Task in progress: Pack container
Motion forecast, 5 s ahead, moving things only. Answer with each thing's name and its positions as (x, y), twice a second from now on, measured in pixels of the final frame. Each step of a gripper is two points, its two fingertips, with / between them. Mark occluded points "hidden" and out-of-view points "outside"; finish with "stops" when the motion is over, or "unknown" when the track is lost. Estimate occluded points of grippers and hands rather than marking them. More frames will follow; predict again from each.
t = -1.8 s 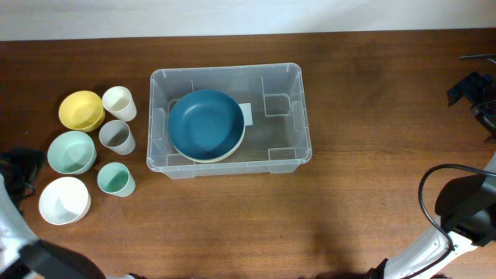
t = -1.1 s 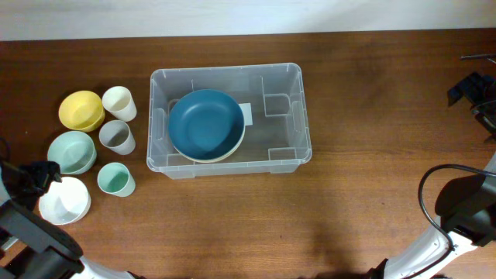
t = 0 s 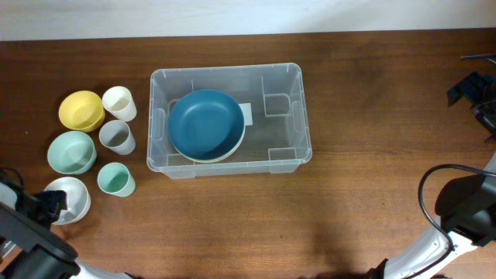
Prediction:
white bowl: (66, 201) (66, 201) (59, 148) (52, 94) (210, 68) (264, 93) (266, 106) (265, 112) stops
robot's left gripper: (55, 243)/(63, 210) (59, 233)/(62, 223) (56, 223)/(56, 223) (16, 153)/(16, 153) (214, 69)/(214, 69) (248, 102)/(248, 102) (248, 110)/(250, 109) (240, 107)/(264, 105) (157, 63)/(197, 51) (45, 130)/(67, 94) (51, 182)/(65, 148)

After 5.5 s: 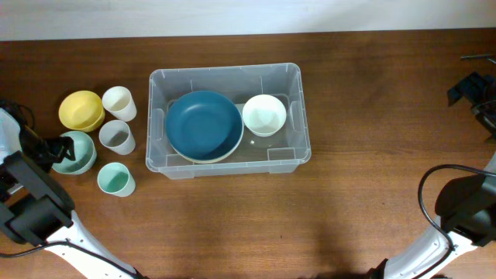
mint green bowl: (72, 153) (72, 154) (71, 159) (9, 146) (119, 40) (257, 75) (259, 92) (265, 97) (266, 103) (264, 114) (264, 114)
robot's left gripper: (57, 193)/(72, 160) (64, 179)/(66, 174) (60, 179)/(60, 179) (1, 164)/(1, 164) (119, 60)/(119, 60) (234, 84)/(234, 84) (238, 98)/(238, 98) (244, 103)/(244, 103) (245, 109)/(245, 109) (239, 112)/(254, 108) (196, 76)/(231, 67)

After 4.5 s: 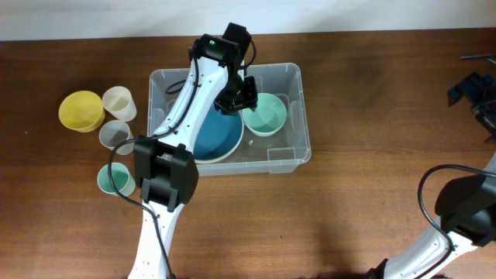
yellow bowl: (81, 111) (81, 111) (81, 111) (81, 111) (82, 112) (83, 118) (91, 117) (129, 73) (167, 28) (269, 86) (269, 105)
robot's left gripper: (239, 112)/(254, 108) (196, 76)/(231, 67) (39, 87)/(66, 53) (47, 130)/(67, 98) (60, 149)/(80, 120) (72, 151)/(82, 136) (67, 146)/(67, 146) (23, 130)/(23, 130) (168, 48)/(168, 48) (248, 95)/(248, 95) (249, 108)/(249, 108)

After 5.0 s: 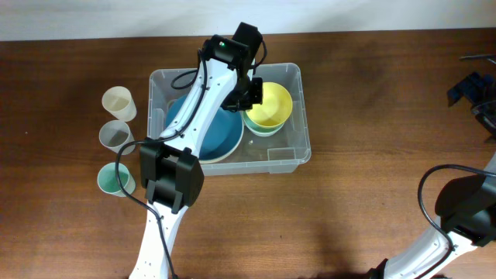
cream cup: (119, 103) (119, 103) (119, 103) (119, 103) (119, 103) (119, 103) (119, 103) (119, 103) (118, 104) (97, 76) (141, 60)
robot's left gripper: (249, 108)/(249, 108) (245, 106)/(246, 106) (232, 103)/(259, 103) (140, 51)/(182, 42) (62, 78)/(104, 63) (81, 101)/(117, 88) (78, 108)/(112, 94) (84, 110)/(114, 97) (101, 108)/(106, 106) (84, 84)/(84, 84) (105, 41)/(105, 41)

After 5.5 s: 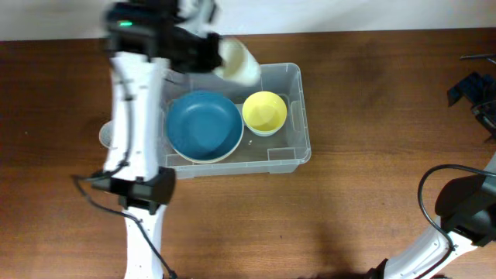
white bowl: (264, 115) (264, 115) hidden (267, 126) (267, 128) (267, 128) (267, 128) (267, 128) (266, 125) (263, 115) hidden
mint green bowl: (264, 114) (264, 114) hidden (267, 125) (267, 126) (267, 126) (267, 126) (267, 126) (266, 124) (263, 113) hidden
yellow bowl: (264, 112) (264, 112) (264, 112) (267, 123) (267, 125) (267, 125) (267, 125) (267, 125) (266, 122) (262, 109) (259, 102)
cream cup: (236, 62) (267, 120) (261, 126) (258, 129) (260, 124) (272, 114) (293, 136) (287, 143) (285, 141) (279, 129) (273, 125)
robot's left gripper: (229, 72)/(229, 72) (253, 118)/(253, 118) (248, 120)/(248, 120) (246, 124)/(246, 124) (248, 119)/(248, 119) (259, 114)/(259, 114) (280, 129)/(280, 129) (274, 137)/(274, 137) (271, 140)/(271, 140) (262, 116)/(262, 116) (257, 118)/(257, 118)

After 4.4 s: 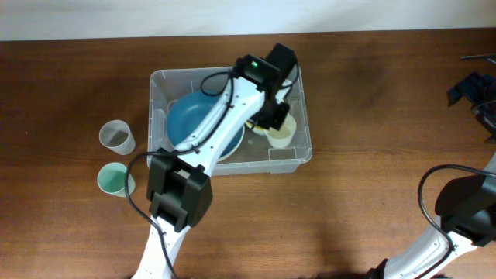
white bowl: (263, 115) hidden hidden hidden (258, 102) stops
mint green bowl: (263, 113) hidden hidden hidden (258, 100) stops
yellow bowl: (263, 111) (260, 104) (258, 99) stops
cream cup: (280, 130) (274, 126) (269, 126) (267, 131) stops
grey cup: (117, 137) (117, 137) (117, 137) (117, 137) (117, 137) (117, 137) (117, 137) (117, 137) (116, 136) (115, 135) (111, 73)
robot's left gripper: (266, 122)/(266, 122) (255, 118)/(255, 118) (257, 119)/(257, 119) (251, 119)/(260, 122) (240, 100)/(262, 107) (146, 80)/(175, 77) (86, 118)/(112, 103) (87, 144)/(110, 127) (98, 151)/(113, 140) (104, 141)/(104, 141) (85, 79)/(85, 79)

